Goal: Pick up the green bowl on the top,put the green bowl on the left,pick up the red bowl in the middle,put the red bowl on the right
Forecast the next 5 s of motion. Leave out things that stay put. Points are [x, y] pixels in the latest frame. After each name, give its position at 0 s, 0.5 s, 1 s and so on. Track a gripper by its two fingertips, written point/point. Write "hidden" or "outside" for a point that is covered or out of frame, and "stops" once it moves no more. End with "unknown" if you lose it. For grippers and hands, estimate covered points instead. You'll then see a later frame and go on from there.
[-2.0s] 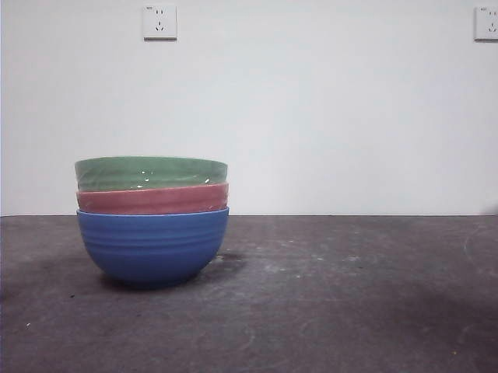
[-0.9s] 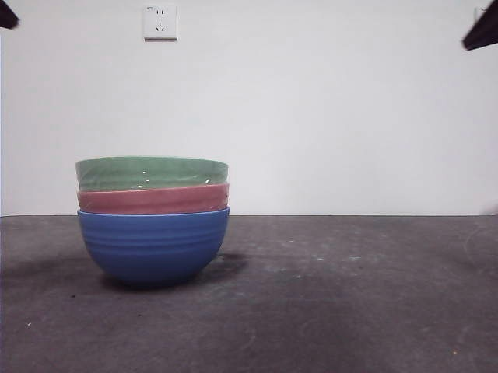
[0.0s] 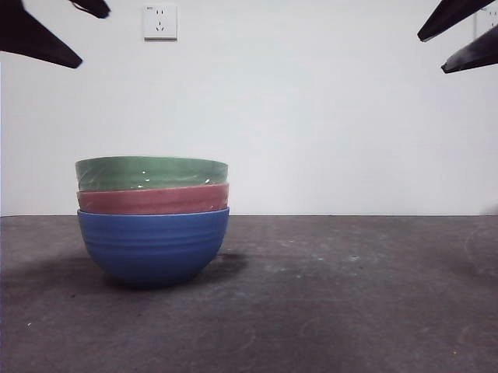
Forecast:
green bowl: [152, 194] [152, 194] [151, 193] [143, 169] [181, 77] [239, 152] [245, 286] [256, 291] stops
left gripper: [79, 64]/[107, 14] [130, 95]/[150, 76] [155, 159]/[162, 158] [150, 133]/[157, 133] outside [280, 146]/[293, 150] [260, 249]/[276, 256] [236, 201]/[265, 210] [146, 20]/[187, 2] outside outside
right gripper: [419, 38]/[444, 70] [419, 38]/[442, 68] [421, 40]/[444, 71] [421, 40]/[444, 71] [424, 46]/[448, 74] [430, 52]/[456, 75] [432, 54]/[458, 74] [410, 40]/[436, 58] [312, 5]/[334, 15] [173, 62]/[199, 85] [103, 177]/[129, 180]

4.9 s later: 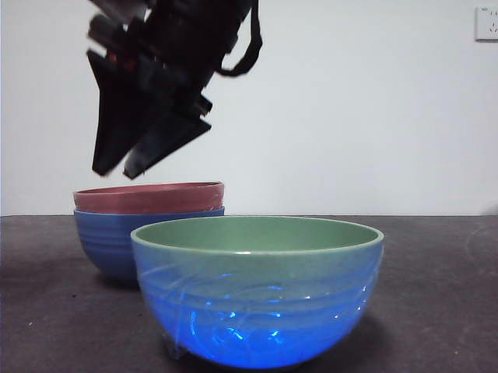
red bowl: [149, 221] [149, 221] [160, 219] [165, 174] [352, 63] [332, 218] [330, 237] stops
blue bowl: [149, 246] [149, 246] [160, 243] stops
right gripper: [99, 172]/[129, 176] [114, 191]/[127, 192] [120, 203]/[126, 202] [122, 142]/[128, 141] [307, 35]/[314, 33] [282, 189]/[288, 188] [276, 109]/[303, 112] outside outside [488, 17]/[493, 26] [492, 22]/[496, 31]

